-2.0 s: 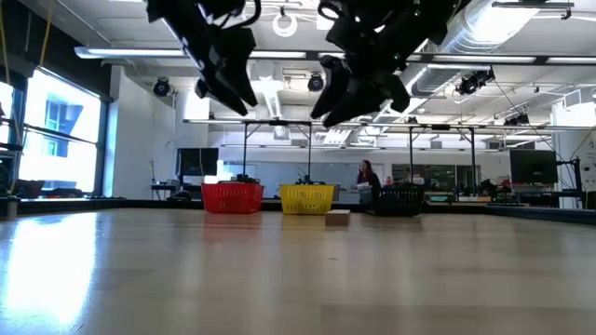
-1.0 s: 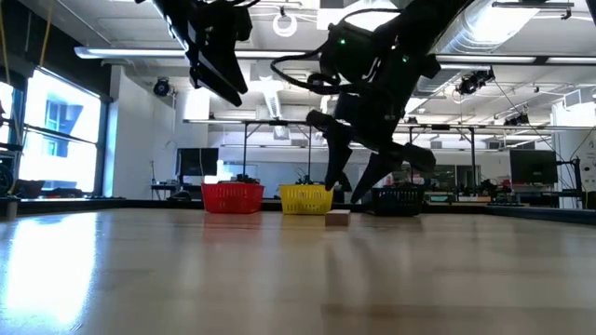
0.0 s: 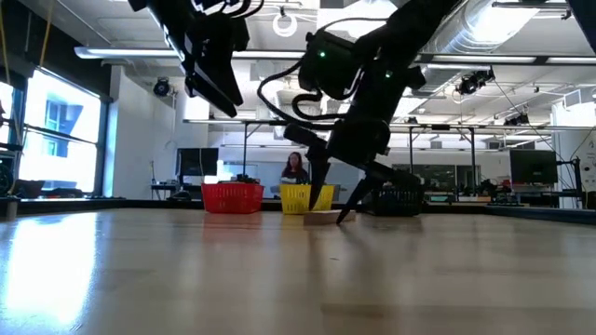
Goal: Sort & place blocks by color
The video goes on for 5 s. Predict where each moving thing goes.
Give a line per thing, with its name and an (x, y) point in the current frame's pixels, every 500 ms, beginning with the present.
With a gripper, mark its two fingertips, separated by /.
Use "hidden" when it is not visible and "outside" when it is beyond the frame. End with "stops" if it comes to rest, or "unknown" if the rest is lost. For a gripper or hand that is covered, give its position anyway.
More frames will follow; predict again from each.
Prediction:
wooden block: (330, 217) (326, 217) (322, 217) (320, 217) (324, 207) (322, 176) (308, 130) (295, 95) (288, 88) (285, 95) (253, 115)
robot's left gripper: (236, 114)/(241, 105) (234, 116)/(240, 107) (235, 116)/(239, 107) (235, 116)/(239, 107) (233, 117)/(241, 106) (233, 116)/(244, 104) (253, 103)/(264, 85) (263, 94)/(275, 75) (270, 87)/(278, 73) (270, 87)/(271, 85) (235, 106)/(237, 106)
robot's right gripper: (337, 222)/(314, 211) (309, 206)/(290, 195) (325, 200)/(308, 195) (332, 229)/(320, 225) (331, 221)/(325, 219) (329, 185)/(323, 181) (305, 127)/(302, 121) (293, 94)/(292, 87) (287, 89)/(287, 82) (288, 87)/(288, 82) (292, 92)/(293, 84)

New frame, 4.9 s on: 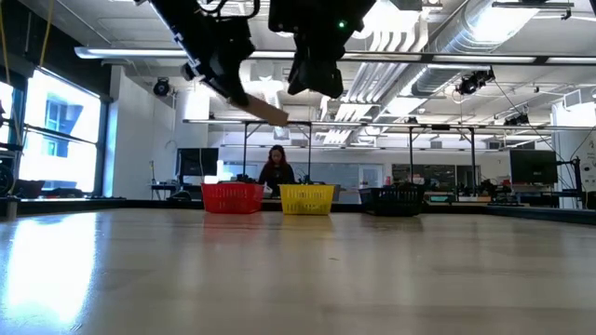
wooden block: (258, 108) (233, 144) (237, 174) (230, 184) hidden hidden hidden hidden hidden hidden hidden
robot's left gripper: (244, 103)/(246, 103) (220, 136)/(221, 138) (223, 166)/(225, 167) (218, 166)/(224, 169) (224, 145)/(234, 145) (231, 93)/(236, 85) (200, 81)/(198, 68) (179, 75)/(173, 61) (161, 64)/(152, 51) (153, 53)/(143, 39) (158, 70)/(147, 58)
robot's right gripper: (291, 91)/(291, 82) (296, 95)/(297, 87) (298, 97)/(298, 89) (298, 97)/(298, 89) (314, 109)/(315, 101) (367, 135)/(366, 128) (440, 144)/(441, 138) (440, 100)/(442, 103) (490, 30)/(482, 40) (493, 31)/(481, 41) (494, 54)/(481, 63)

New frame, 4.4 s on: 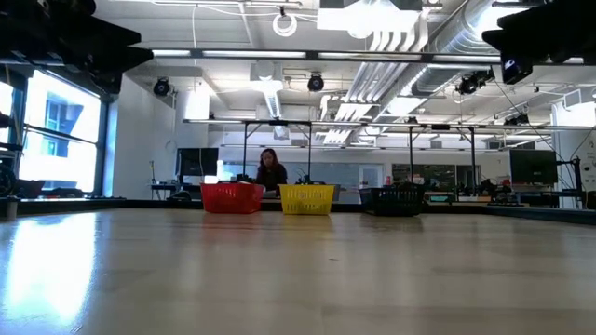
robot's left gripper: (154, 54)/(144, 41) (159, 72)/(149, 59) (159, 81)/(150, 72) stops
robot's right gripper: (496, 23)/(485, 34) (488, 55)/(477, 64) (489, 70)/(478, 78) (480, 73)/(471, 80) stops

